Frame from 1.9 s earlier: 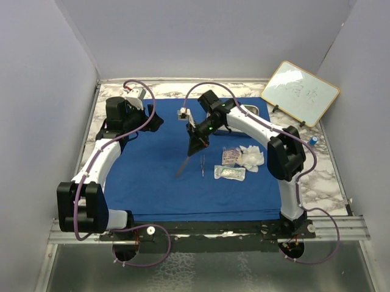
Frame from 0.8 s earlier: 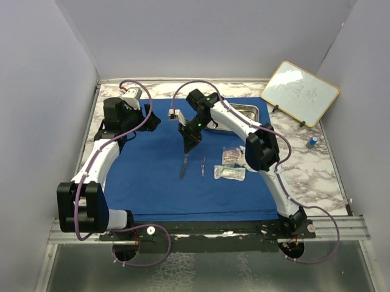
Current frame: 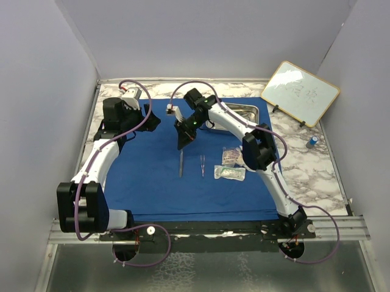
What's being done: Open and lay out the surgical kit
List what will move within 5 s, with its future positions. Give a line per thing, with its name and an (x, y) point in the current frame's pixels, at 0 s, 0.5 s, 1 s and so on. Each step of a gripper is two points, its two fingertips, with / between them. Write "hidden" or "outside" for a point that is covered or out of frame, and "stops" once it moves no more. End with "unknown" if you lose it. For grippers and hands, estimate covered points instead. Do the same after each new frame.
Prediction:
robot's left gripper: (147, 118)/(160, 120) (148, 119)/(160, 120) (147, 119)/(159, 120) (148, 120)/(160, 121) (148, 120)/(160, 121) (148, 120)/(160, 121) (148, 121)/(160, 121) (148, 121)/(160, 121) (148, 123)/(160, 124) (152, 134)/(163, 137) (160, 132)/(170, 134)
robot's right gripper: (177, 149)/(178, 149) (172, 151)/(172, 150) (172, 153)/(172, 153) (175, 152)/(175, 153) (172, 149)/(172, 149) (171, 147)/(171, 147) (170, 147)/(171, 147) (168, 143)/(171, 142) (176, 136)/(179, 131) (186, 169)/(186, 165) (181, 176)/(181, 173)

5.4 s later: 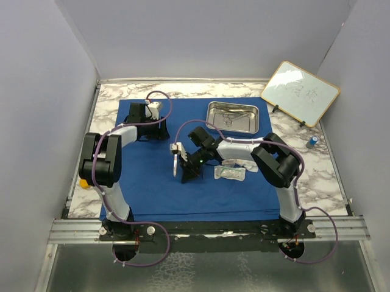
robot's left gripper: (159, 135)/(169, 137) (158, 135)/(168, 137) (158, 135)/(167, 137) (157, 130)/(167, 132) (162, 131)/(170, 132) (164, 127)/(169, 127) (165, 124)/(169, 124) (164, 121)/(171, 122) (158, 109)/(168, 112) (169, 143)/(174, 148) (178, 156)/(180, 159)
robot's right gripper: (182, 182)/(182, 181) (184, 189)/(184, 189) (185, 200)/(185, 200) (176, 190)/(176, 189) (173, 188)/(173, 187) (177, 194)/(177, 193) (179, 190)/(178, 190) (194, 156)/(194, 153) (230, 120)/(233, 118) stops

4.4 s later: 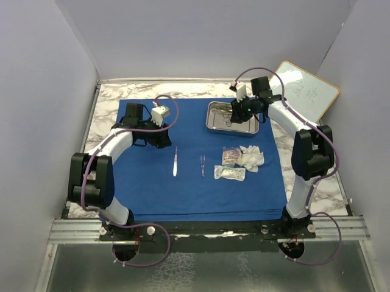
robot's left gripper: (165, 138)/(171, 143) (178, 155)/(180, 158) (178, 158)/(180, 161) (178, 154)/(182, 158) (176, 144)/(182, 149) (172, 137)/(179, 143) stops
robot's right gripper: (231, 121)/(234, 118) (231, 122)/(233, 120) (231, 124)/(233, 122) (230, 125)/(233, 123) (232, 123)/(235, 121) (232, 119)/(237, 116) (229, 121)/(235, 114) (229, 123)/(231, 119) (232, 119)/(232, 118) (237, 114)/(241, 108) (239, 115)/(243, 109)

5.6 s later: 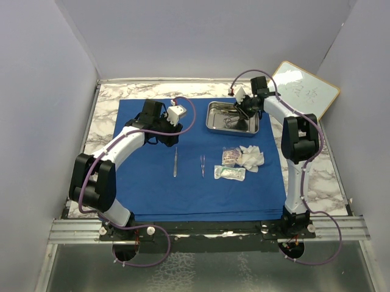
ring-handled steel forceps: (233, 119) (233, 119) (233, 119) (233, 119) (233, 119) (232, 119) (230, 120) (227, 123) (197, 135) (155, 162) hidden
robot's left gripper: (171, 135)/(178, 141) (171, 135)/(178, 141) (171, 135)/(178, 141) (171, 135)/(178, 141) (171, 135)/(178, 141) (171, 135)/(178, 141) (176, 128)/(183, 134) (181, 122)/(188, 126) (152, 111)/(159, 112) (118, 105)/(126, 103) (119, 106)/(127, 104)
robot's right gripper: (240, 118)/(242, 114) (231, 120)/(233, 116) (224, 118)/(229, 110) (223, 119)/(227, 113) (224, 118)/(225, 118) (219, 118)/(219, 117) (217, 119)/(217, 118) (214, 121)/(214, 120) (191, 126)/(191, 125) (152, 161)/(152, 160) (144, 170)/(143, 169)

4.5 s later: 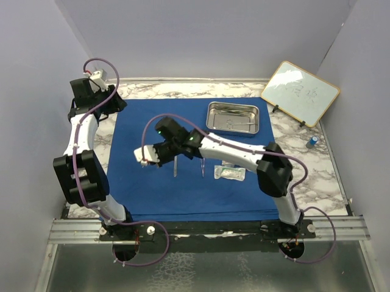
robot's left gripper: (118, 105)/(126, 103) (119, 106)/(127, 104) (122, 109)/(130, 107) (123, 109)/(130, 107) (122, 109)/(130, 107) (122, 109)/(129, 107) (129, 109)/(138, 109) (148, 114)/(157, 116) (149, 115)/(158, 118) stops
robot's right gripper: (152, 161)/(152, 160) (144, 170)/(143, 169) (148, 176)/(147, 175) (146, 177)/(146, 176) (148, 179)/(147, 177) (146, 179)/(143, 171) (173, 149)/(173, 139) (225, 120)/(230, 112) (232, 114)/(239, 107) (229, 114)/(236, 109) (229, 113)/(233, 111)

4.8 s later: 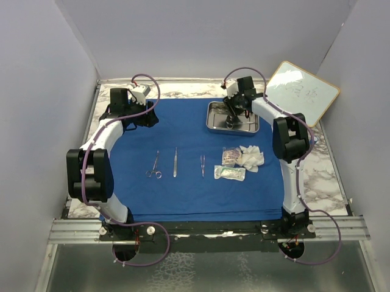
slim steel instrument: (231, 110) (229, 112) (228, 114) (227, 114) (227, 114) (227, 114) (226, 113) (224, 117) stops
robot's left gripper: (150, 118)/(158, 120) (150, 118)/(158, 120) (150, 118)/(159, 120) (150, 118)/(159, 120) (150, 118)/(159, 120) (150, 118)/(159, 120) (151, 118)/(159, 120) (155, 120)/(163, 123) (184, 112)/(191, 115) (208, 116)/(214, 116) (213, 117)/(218, 116)
robot's right gripper: (229, 114)/(234, 110) (228, 113)/(229, 113) (225, 112)/(226, 111) (222, 107)/(225, 104) (219, 113)/(222, 110) (218, 115)/(220, 114) (219, 113)/(220, 112) (220, 116)/(220, 115) (219, 120)/(220, 119) (220, 113)/(220, 112) (220, 114)/(220, 113)

